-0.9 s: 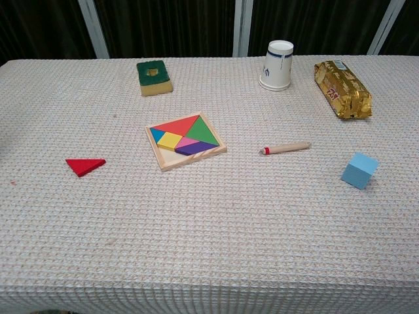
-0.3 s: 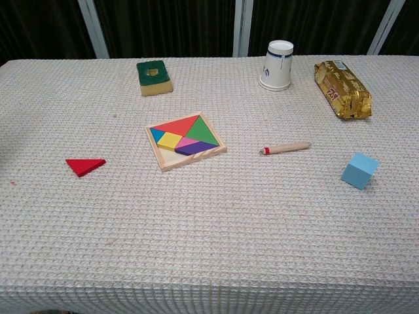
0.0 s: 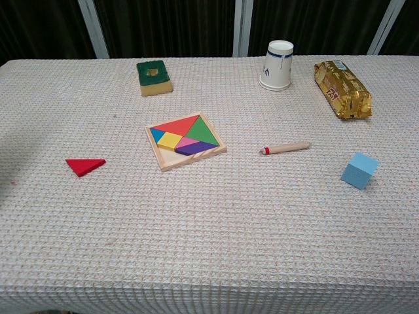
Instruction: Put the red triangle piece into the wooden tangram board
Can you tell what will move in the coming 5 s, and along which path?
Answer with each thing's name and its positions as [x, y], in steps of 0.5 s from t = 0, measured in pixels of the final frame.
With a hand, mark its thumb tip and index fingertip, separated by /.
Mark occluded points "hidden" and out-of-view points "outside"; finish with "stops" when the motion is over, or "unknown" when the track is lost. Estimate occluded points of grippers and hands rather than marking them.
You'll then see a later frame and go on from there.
red triangle piece: [84, 166] [84, 166] [84, 166] [84, 166] [84, 164] [85, 164] [98, 156] [132, 145] [161, 147] [169, 151] [172, 151]
robot hand: outside [43, 185]/[67, 117] [73, 187]/[94, 129] [79, 179]/[90, 147] [83, 178]/[92, 154] [84, 177]/[90, 157] [95, 169]/[103, 148] [128, 159]/[138, 138] [154, 160]/[167, 140] [161, 163]/[176, 145] [165, 162]/[179, 145]

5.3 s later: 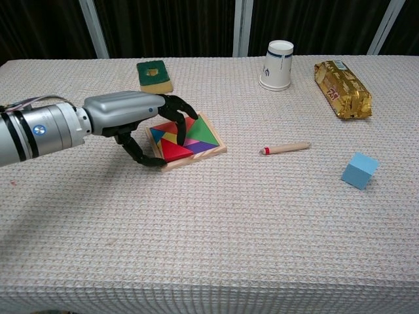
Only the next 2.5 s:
robot hand: [166, 162]/[180, 145] [167, 160]/[182, 143] [166, 153]/[183, 135] [170, 143]/[187, 124] [175, 143]/[194, 115] [180, 145]/[199, 116]

